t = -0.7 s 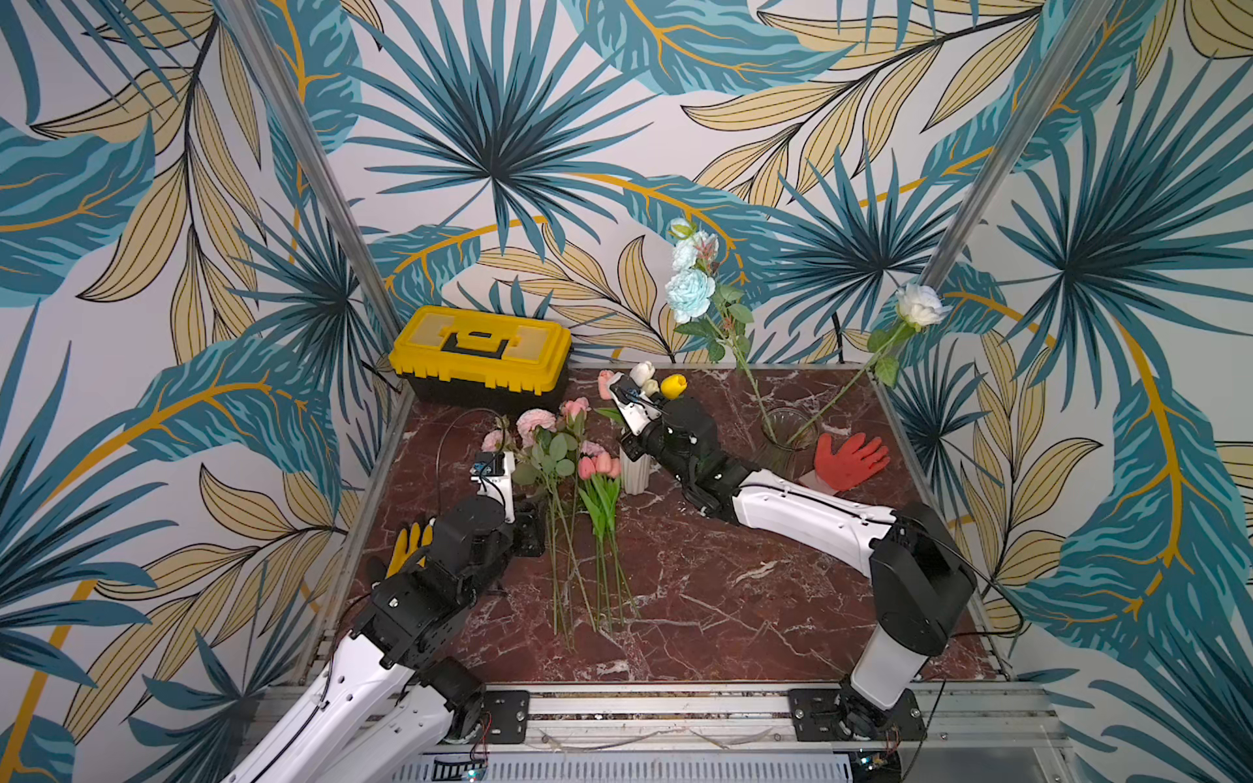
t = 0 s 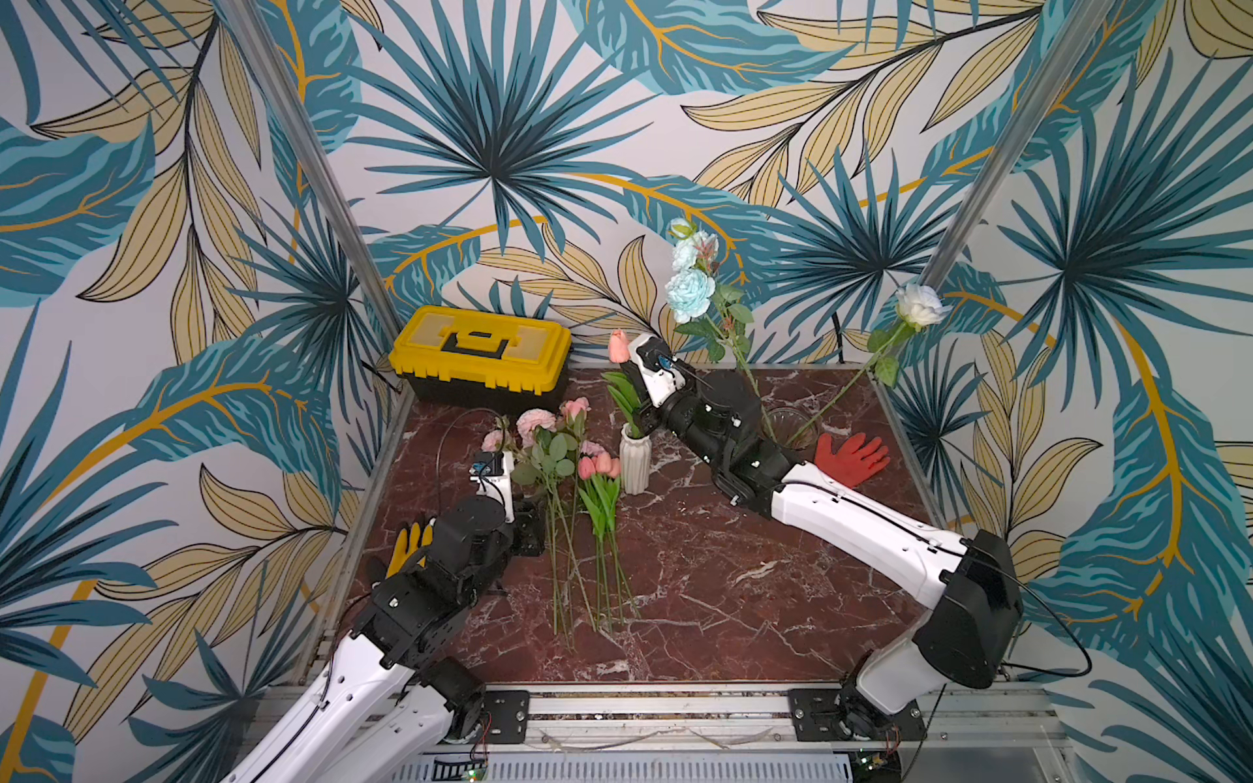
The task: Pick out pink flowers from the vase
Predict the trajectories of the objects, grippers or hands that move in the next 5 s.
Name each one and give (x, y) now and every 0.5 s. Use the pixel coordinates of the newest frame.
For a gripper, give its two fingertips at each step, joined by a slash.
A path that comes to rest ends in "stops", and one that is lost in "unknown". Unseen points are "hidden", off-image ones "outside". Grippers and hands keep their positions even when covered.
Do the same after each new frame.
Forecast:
pink tulip: (629, 391) (635, 409) (642, 426) (647, 441) (651, 453) (654, 464) (645, 459) (630, 452) (616, 475) (603, 505) (600, 507)
left gripper: (525, 501)/(542, 503) (559, 510)/(565, 518) (593, 519)/(588, 533) (617, 522)/(607, 539) (629, 515)/(623, 531) (640, 509)/(638, 523) (638, 512)/(636, 519) (632, 509)/(628, 517) (621, 522)/(618, 531) (609, 538)/(607, 548) (603, 530)/(601, 546)
right gripper: (624, 378)/(630, 384) (634, 393)/(638, 399) (643, 408)/(646, 414) (649, 422)/(651, 428) (653, 435)/(655, 441) (656, 448)/(658, 454) (664, 446)/(665, 459) (677, 441)/(674, 463) (698, 442)/(689, 464) (720, 444)/(705, 464) (717, 448)/(703, 468)

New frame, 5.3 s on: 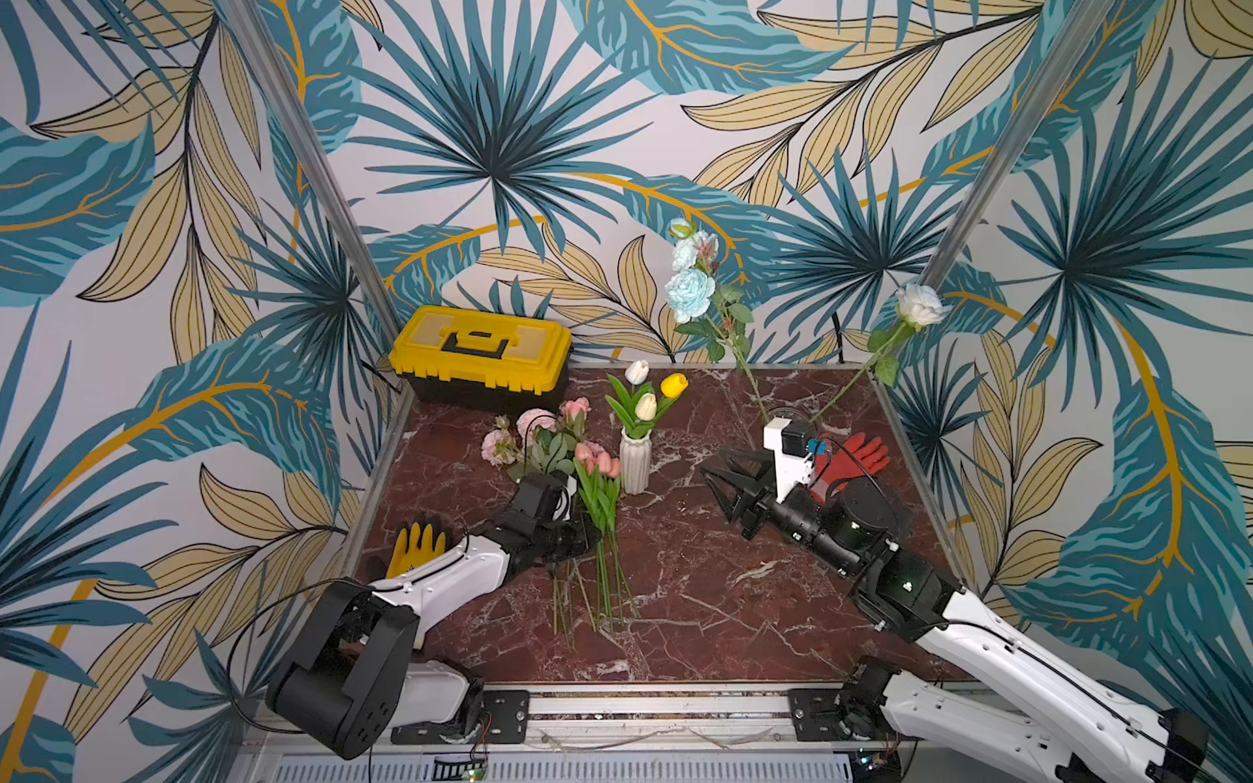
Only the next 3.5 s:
white rose stem: (875, 360) (875, 360) (875, 360) (875, 360) (875, 360) (872, 360) (866, 359) (852, 348)
left gripper: (597, 523)/(595, 546) (593, 519)/(589, 544) (583, 507)/(577, 534) (546, 502)/(545, 526) (523, 493)/(523, 514) stops
right gripper: (718, 450)/(703, 472) (718, 454)/(701, 476) (735, 505)/(731, 518) (772, 518)/(770, 535) (793, 499)/(791, 516) (792, 492)/(790, 509) (784, 487)/(784, 505) (789, 476)/(787, 495)

